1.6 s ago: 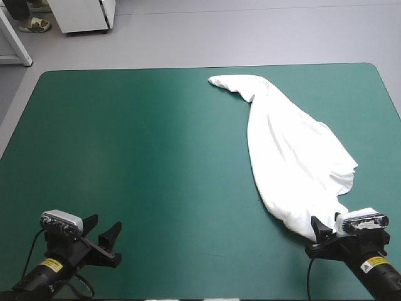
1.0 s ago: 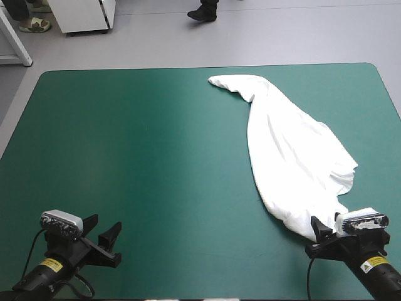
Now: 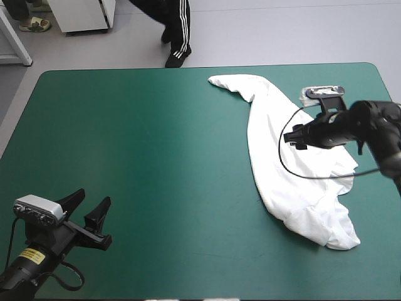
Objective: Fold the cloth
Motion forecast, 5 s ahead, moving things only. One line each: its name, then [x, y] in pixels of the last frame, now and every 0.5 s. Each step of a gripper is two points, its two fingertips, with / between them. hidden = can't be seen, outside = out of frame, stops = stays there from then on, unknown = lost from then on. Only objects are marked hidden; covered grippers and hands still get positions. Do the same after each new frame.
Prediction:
white t-shirt: [296, 161] [296, 161] [291, 161] [258, 163] [195, 181] [193, 185] stops
left gripper: [83, 190]/[109, 198] [83, 190]/[109, 198] [83, 190]/[109, 198] [81, 188]/[108, 195] [76, 182]/[103, 189] [73, 180]/[101, 188] [82, 177]/[109, 184] [96, 136]/[117, 139] [108, 126]/[131, 129] [117, 137]/[137, 138] [135, 138]/[138, 139]
right gripper: [297, 145]/[320, 142] [286, 140]/[304, 138] [269, 137]/[281, 136] [219, 148]/[223, 148] [157, 198]/[160, 197] [151, 201]/[160, 184] [193, 187]/[207, 170] [265, 228]/[280, 210] [282, 244]/[297, 224] [278, 242]/[294, 222] [263, 215]/[279, 200]

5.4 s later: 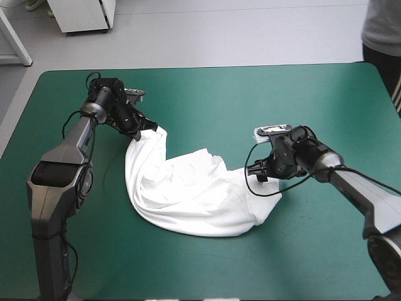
white t-shirt: [193, 187] [195, 186] [226, 114] [245, 87] [233, 134] [224, 151] [237, 142] stops
left gripper: [135, 139]/[138, 140] [135, 137]/[138, 138] [109, 59]/[112, 60] outside outside [55, 102]/[59, 103] [116, 97]/[120, 98] [125, 107]/[142, 108] [112, 101]/[131, 103] [116, 106]/[132, 108] [127, 112]/[136, 113]
right gripper: [261, 181]/[280, 174] [264, 171]/[268, 170] [290, 98]/[294, 97] outside [380, 35]/[385, 32] [307, 102]/[310, 100] [285, 97]/[289, 97] [281, 103]/[301, 101] [299, 110]/[321, 106] [303, 143]/[326, 139] [295, 171]/[317, 165]

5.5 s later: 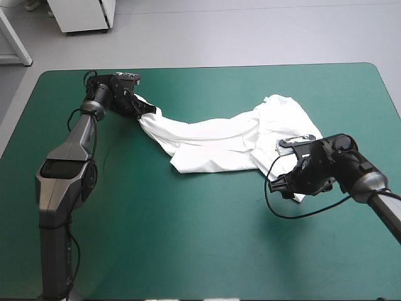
white t-shirt: [239, 142] [239, 142] [233, 137] [227, 120] [224, 117] [197, 137] [186, 157] [180, 166] stops
left gripper: [137, 117]/[140, 117] [137, 117]/[140, 117] [128, 116]/[132, 116] [71, 52]/[75, 53] [9, 18]/[14, 20] outside [122, 97]/[125, 98] [120, 98]/[132, 99] [110, 101]/[130, 102] [93, 153]/[114, 153] [88, 215]/[111, 215]
right gripper: [287, 197]/[308, 191] [281, 198]/[300, 193] [296, 170]/[300, 169] [352, 76]/[355, 74] outside outside [266, 92]/[270, 92] [266, 97]/[279, 96] [278, 108]/[300, 104] [290, 131]/[312, 126] [288, 140]/[311, 135]

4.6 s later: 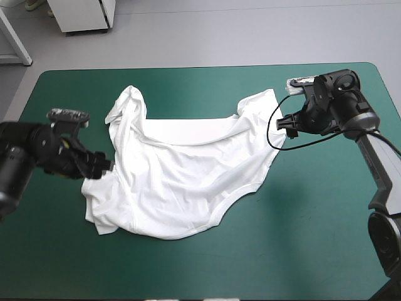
white t-shirt: [180, 166] [180, 166] [181, 165] [182, 164] [185, 158] [195, 131] [205, 105] [206, 119] [204, 141] [197, 154] [195, 160]
left gripper: [90, 168]/[111, 168] [88, 228]/[111, 228] [94, 225]/[110, 225] [99, 220]/[108, 221] [95, 201]/[99, 202] [57, 132]/[61, 134] [19, 63]/[23, 65] [20, 44]/[24, 47] [29, 37]/[34, 39] [101, 63]/[105, 64] [125, 81]/[130, 83]
right gripper: [291, 137]/[314, 132] [287, 140]/[310, 135] [285, 142]/[301, 139] [282, 144]/[291, 142] [286, 134]/[290, 133] [311, 81]/[315, 79] [336, 28]/[340, 26] [334, 11]/[339, 9] [327, 2]/[331, 0] [272, 32]/[276, 30] [259, 62]/[263, 61]

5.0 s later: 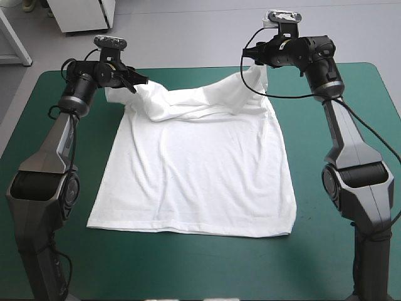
white t-shirt: [195, 160] [195, 161] [195, 161] [195, 161] [195, 161] [195, 161] [195, 160] [194, 138] [190, 104] [208, 112] [194, 118]
left gripper: [127, 81]/[130, 82] [105, 91]/[121, 94] [88, 151]/[109, 154] [87, 193]/[105, 196] [95, 204]/[106, 205] [104, 214]/[107, 215] [104, 212]/[107, 212] [92, 155]/[96, 156] [24, 50]/[27, 53] outside outside
right gripper: [258, 61]/[262, 60] [272, 77]/[291, 74] [292, 140]/[316, 135] [297, 185]/[320, 180] [289, 199]/[311, 195] [281, 212]/[303, 210] [285, 210]/[289, 209] [283, 156]/[287, 154] [341, 46]/[346, 44] outside outside

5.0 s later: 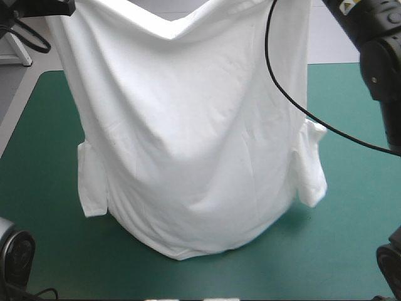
white t-shirt: [195, 123] [182, 39] [191, 81] [201, 125] [209, 168] [210, 192] stops
left gripper: outside outside outside outside [98, 228]/[102, 230] [92, 266]/[101, 268] [89, 256]/[110, 259] [98, 176]/[119, 178] [114, 146]/[136, 150] [120, 149]/[139, 152] [129, 149]/[133, 150]
right gripper: outside outside outside outside [310, 226]/[313, 225] [313, 275]/[322, 272] [302, 262]/[324, 255] [301, 246]/[322, 237] [302, 246]/[324, 238] [297, 207]/[319, 201] [290, 161]/[311, 157]

